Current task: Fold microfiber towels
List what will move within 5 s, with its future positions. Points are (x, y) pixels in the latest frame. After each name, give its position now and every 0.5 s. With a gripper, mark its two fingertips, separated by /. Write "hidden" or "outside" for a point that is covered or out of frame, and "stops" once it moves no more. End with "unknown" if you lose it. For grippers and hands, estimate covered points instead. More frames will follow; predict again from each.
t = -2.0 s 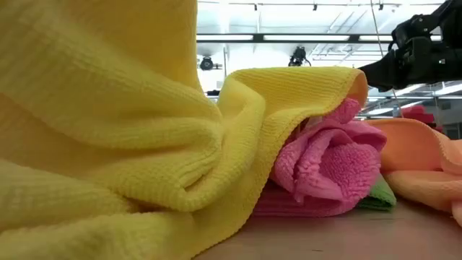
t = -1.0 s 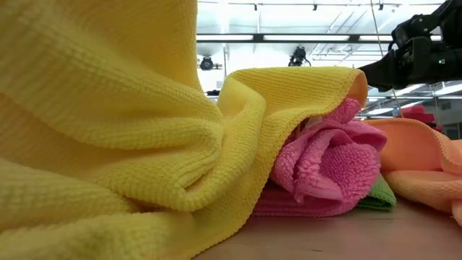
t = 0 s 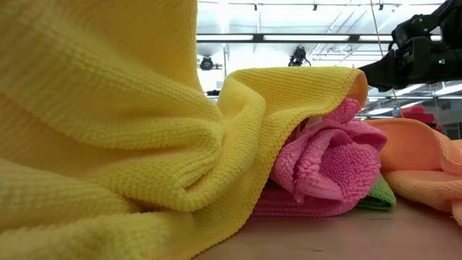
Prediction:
robot's right gripper: (346, 76)/(345, 77) (346, 76)/(345, 77) (346, 76)/(345, 77) (345, 71)/(345, 74) (344, 65)/(343, 68) (345, 66)/(344, 70) (338, 87)/(338, 90) (321, 116)/(322, 120) (307, 132)/(308, 134) (312, 155)/(311, 153) (318, 158)/(317, 157)

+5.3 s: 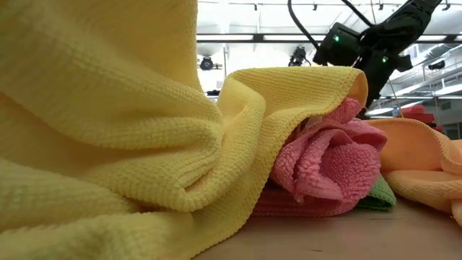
orange microfiber towel: hidden hidden (290, 120) (281, 104) (283, 101) (286, 99) (288, 98) (289, 98) (288, 98) (286, 97) (284, 96)
robot's left gripper: (123, 77)/(120, 74) (123, 77)/(120, 74) (123, 77)/(120, 74) (123, 77)/(120, 74) (123, 77)/(120, 74) (123, 77)/(120, 74) (125, 57)/(123, 52) (126, 49)/(123, 44) (137, 53)/(134, 47) (168, 63)/(166, 54) (208, 80)/(208, 71)
robot's right gripper: (316, 152)/(316, 151) (294, 94)/(294, 94) (284, 40)/(284, 40) (283, 24)/(283, 24) (286, 25)/(286, 25) (291, 17)/(291, 17) (294, 19)/(294, 20) (293, 19)/(293, 19) (292, 18)/(292, 18) (290, 16)/(290, 16) (289, 15)/(289, 15)

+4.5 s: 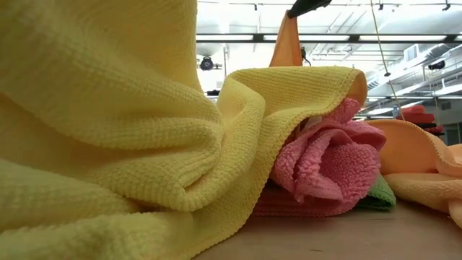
orange microfiber towel: (286, 97) (284, 96) (284, 95) (282, 97) (279, 98) (274, 90) (274, 58) (306, 43) (295, 42) (299, 54) (294, 90)
robot's left gripper: (168, 63)/(166, 54) (208, 80)/(208, 71) (233, 95)/(235, 92) (244, 100)/(246, 98) (243, 108)/(245, 107) (242, 83)/(242, 82) outside outside outside outside (243, 29)/(244, 29)
robot's right gripper: (290, 16)/(290, 16) (289, 15)/(289, 15) (288, 14)/(288, 15) (287, 21)/(287, 22) (285, 20)/(285, 20) (287, 15)/(287, 15) outside outside outside outside (321, 36)/(321, 36)

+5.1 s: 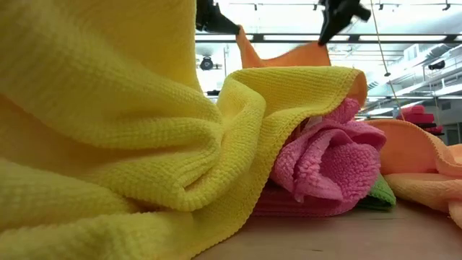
orange microfiber towel: (292, 97) (287, 112) (285, 115) (282, 117) (282, 119) (303, 94) (321, 65) (368, 47) (363, 23) (389, 20) (430, 22)
robot's left gripper: (241, 33)/(241, 33) (240, 54)/(240, 54) (236, 59)/(236, 59) (238, 61)/(238, 61) (227, 72)/(227, 73) (247, 42)/(247, 42) outside outside outside outside outside
robot's right gripper: (320, 48)/(320, 48) (319, 71)/(319, 71) (312, 72)/(312, 71) (313, 71)/(313, 70) (325, 73)/(325, 73) (347, 25)/(347, 25) outside outside outside outside outside

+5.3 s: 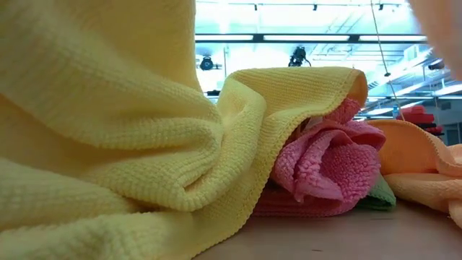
orange microfiber towel: (451, 18) (408, 57) (371, 83) (346, 102) (322, 111) (317, 118) (317, 121) (317, 122) (318, 123) (318, 127) (319, 133)
robot's left gripper: outside outside (274, 10)/(274, 9) (267, 47)/(267, 47) (259, 71)/(259, 71) (254, 78)/(255, 78) (255, 82)/(255, 82) (256, 84)/(255, 84) (257, 84)/(256, 84) (252, 97)/(251, 97) (251, 110)/(250, 110)
robot's right gripper: outside outside (360, 30)/(359, 30) (347, 43)/(346, 43) (337, 54)/(337, 54) (331, 63)/(331, 63) (346, 74)/(346, 74) (354, 79)/(354, 78) (357, 67)/(357, 66) (354, 83)/(354, 83) (360, 100)/(360, 99)

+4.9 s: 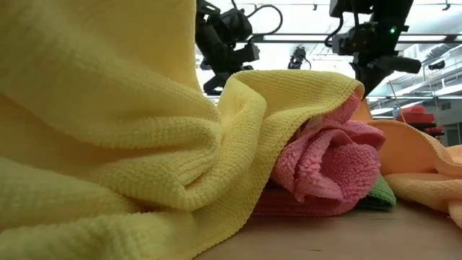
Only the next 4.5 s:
robot's left gripper: (252, 109)/(251, 109) (253, 109)/(251, 110) (254, 114)/(253, 115) (255, 128)/(254, 128) (254, 137)/(253, 137) (258, 135)/(254, 136) (262, 138)/(256, 139) (256, 153)/(248, 158) (254, 163)/(239, 170) (249, 164)/(233, 172)
robot's right gripper: (360, 99)/(360, 99) (363, 99)/(363, 99) (392, 116)/(390, 116) (406, 123)/(405, 123) (410, 125)/(407, 125) (419, 123)/(409, 125) (414, 122)/(405, 125) (403, 121)/(394, 123) (399, 120)/(390, 122) (395, 120)/(387, 122)

